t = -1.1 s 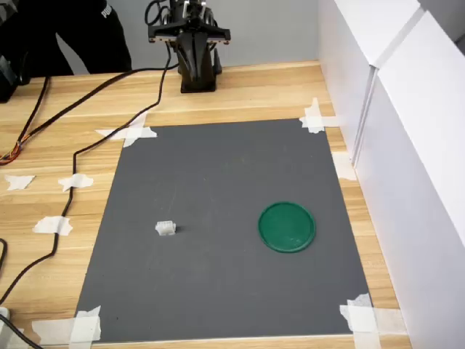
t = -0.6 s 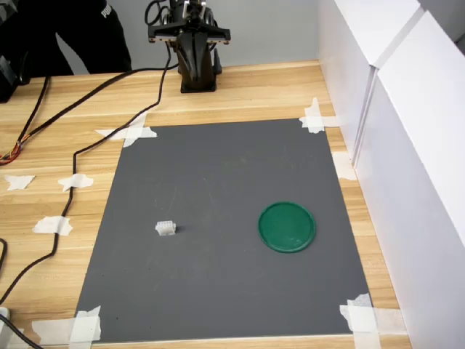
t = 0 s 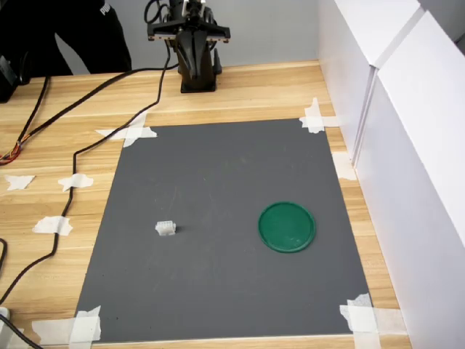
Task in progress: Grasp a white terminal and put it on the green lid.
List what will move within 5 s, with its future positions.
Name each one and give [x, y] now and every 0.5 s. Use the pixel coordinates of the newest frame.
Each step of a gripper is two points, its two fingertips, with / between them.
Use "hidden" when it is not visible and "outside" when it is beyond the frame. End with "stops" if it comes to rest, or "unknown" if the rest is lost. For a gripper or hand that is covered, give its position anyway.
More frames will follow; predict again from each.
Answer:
gripper: [197, 80]/[197, 80] [190, 60]/[190, 60] [199, 74]/[193, 76] [200, 68]/[152, 86] [171, 97]/[112, 113] [164, 142]/[107, 156] [166, 168]/[112, 183] [177, 191]/[124, 206] [186, 207]/[139, 221] [190, 217]/[145, 230] [188, 223]/[146, 232]

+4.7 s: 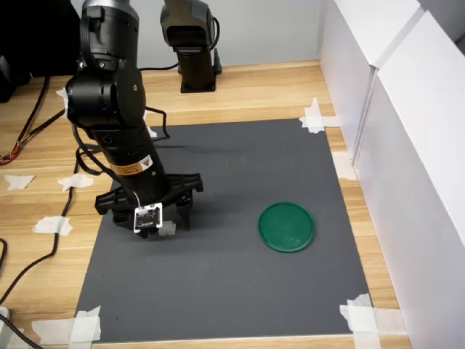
white terminal block: [166, 228] [165, 228] [161, 216] [186, 183] [256, 165] [281, 189] [283, 209] [279, 214] [276, 218] stops
gripper: [190, 221]/[144, 233] [186, 225]/[151, 232] [177, 224]/[157, 230] [195, 180]/[173, 189] [265, 158]/[249, 171] [286, 192]/[273, 207] [289, 205]/[277, 220] [284, 208]/[270, 228] [301, 178]/[276, 204] [245, 89]/[241, 91] [190, 38]/[190, 38]

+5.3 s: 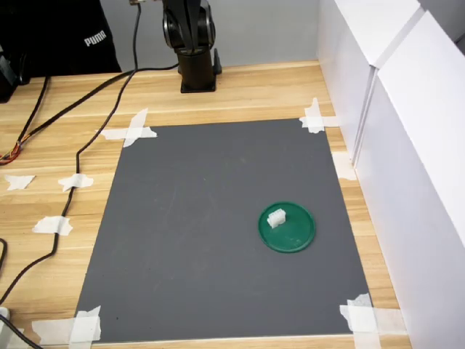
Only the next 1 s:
gripper: [194, 54]/[194, 54] [198, 59]/[198, 59] [209, 62]/[209, 62]

